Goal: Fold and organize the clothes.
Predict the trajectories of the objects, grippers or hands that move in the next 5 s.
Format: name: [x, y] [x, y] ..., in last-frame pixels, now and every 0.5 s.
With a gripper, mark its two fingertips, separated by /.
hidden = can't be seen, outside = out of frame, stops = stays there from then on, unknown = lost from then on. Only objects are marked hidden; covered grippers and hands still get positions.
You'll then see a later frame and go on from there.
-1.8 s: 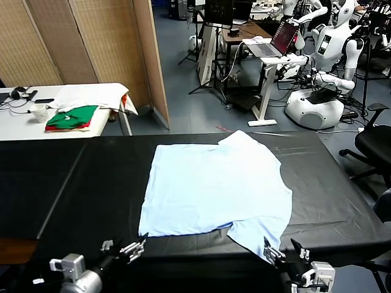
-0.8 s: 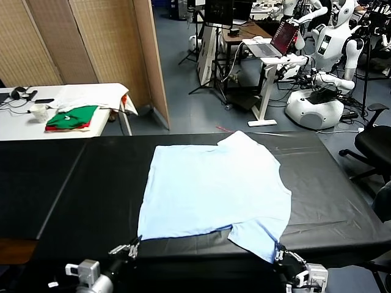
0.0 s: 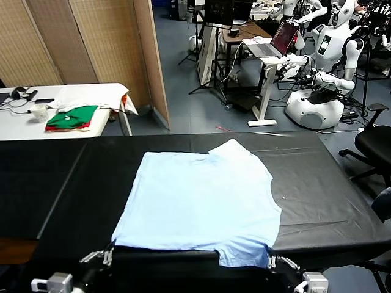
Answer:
light blue T-shirt: [202, 202] [202, 192] [202, 183] [202, 180] [202, 180] [198, 185] [194, 192] [189, 198] [188, 200] stops
robot's left gripper: [121, 227]/[124, 227] [127, 196]/[130, 195] [130, 190]/[132, 190] [128, 190]/[141, 190] [123, 206]/[146, 206] [125, 208]/[144, 208] [120, 212]/[122, 212] [111, 233]/[114, 233] [84, 229]/[113, 231] [107, 177]/[130, 175] [124, 170]/[144, 169]
robot's right gripper: [262, 218]/[259, 218] [257, 189]/[255, 189] [260, 180]/[258, 179] [273, 187]/[253, 187] [285, 207]/[262, 205] [272, 205]/[266, 205] [267, 216]/[264, 216] [264, 226]/[261, 226] [280, 206]/[254, 210] [272, 163]/[249, 165] [252, 155]/[233, 158]

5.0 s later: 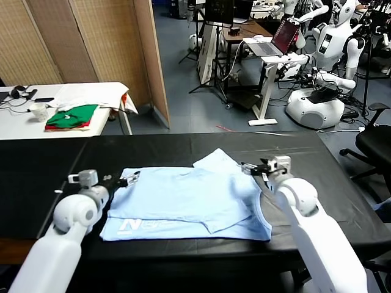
light blue T-shirt: [187, 201] [187, 201] [187, 201] [187, 201] [187, 201] [187, 203] [186, 211] stops
robot's left gripper: [124, 170]/[144, 169] [122, 168]/[142, 167] [120, 170]/[139, 168] [129, 168]/[131, 167] [125, 167]/[127, 167] [119, 179]/[121, 179] [114, 199]/[116, 199] [113, 206]/[116, 207] [104, 191]/[128, 192] [110, 194]/[132, 194] [118, 190]/[124, 190]
robot's right gripper: [252, 155]/[233, 158] [242, 154]/[223, 157] [239, 156]/[222, 159] [229, 153]/[227, 154] [237, 150]/[235, 151] [248, 171]/[246, 172] [248, 200]/[246, 201] [248, 204]/[241, 206] [264, 180]/[241, 184] [262, 181]/[240, 183] [251, 180]/[249, 180]

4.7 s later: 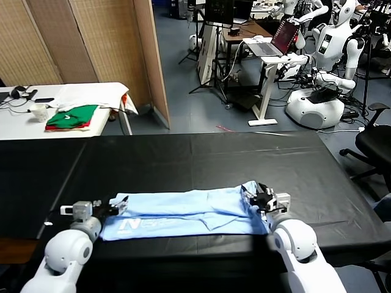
light blue T-shirt: [185, 213] [185, 208] [184, 205] [183, 205] [180, 205] [172, 205] [163, 206] [153, 205] [162, 205] [170, 205] [172, 205]
robot's left gripper: [110, 196]/[132, 196] [120, 185]/[122, 185] [111, 181]/[122, 180] [100, 199]/[122, 195] [103, 206]/[126, 202] [119, 204]/[123, 203] [88, 197]/[91, 198] [93, 191]/[96, 191] [152, 189]/[155, 190] [186, 192]/[189, 193] [193, 191]/[196, 191]
robot's right gripper: [256, 181]/[241, 182] [250, 180]/[248, 180] [264, 179]/[244, 180] [266, 183]/[243, 184] [265, 182]/[242, 184] [263, 180]/[240, 181] [267, 181]/[244, 182] [270, 186]/[246, 186] [282, 196]/[257, 195] [279, 198]/[254, 197] [275, 198]/[251, 198]

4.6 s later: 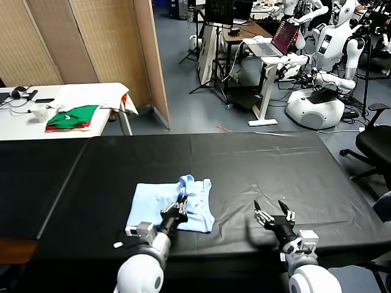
light blue T-shirt: [171, 205] [173, 205] [174, 206] [175, 206] [177, 206] [177, 206] [177, 206] [167, 202] [130, 189] [76, 170] [109, 199]
robot's left gripper: [188, 192]/[191, 192] [194, 191]/[197, 191] [197, 193]/[207, 192] [166, 184]/[187, 180] [139, 189]/[160, 186] [135, 198]/[154, 191] [136, 203]/[154, 194] [143, 192]/[145, 191] [105, 174]/[109, 174] [69, 147]/[73, 148] [139, 190]/[142, 191]
robot's right gripper: [277, 198]/[253, 198] [274, 197]/[250, 197] [265, 193]/[241, 194] [237, 188]/[214, 194] [232, 191]/[209, 199] [246, 179]/[222, 182] [247, 177]/[222, 180] [250, 178]/[225, 180] [254, 182]/[230, 184] [252, 183]/[228, 185] [249, 186]/[224, 188]

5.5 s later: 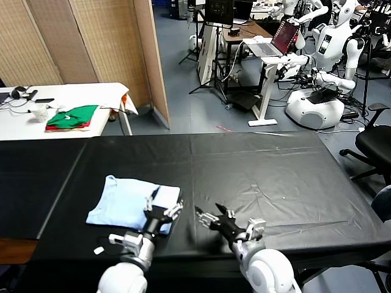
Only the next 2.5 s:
light blue T-shirt: [133, 204] [133, 204] [154, 205] [176, 206] [178, 206] [179, 206]
robot's left gripper: [168, 190]/[187, 194] [129, 176]/[156, 181] [116, 175]/[144, 179] [117, 183]/[143, 185] [116, 194]/[142, 195] [108, 213]/[135, 214]
robot's right gripper: [219, 200]/[198, 202] [186, 208]/[165, 212] [178, 211]/[174, 212] [214, 205]/[212, 205] [251, 197]/[227, 200] [281, 211]/[251, 214]

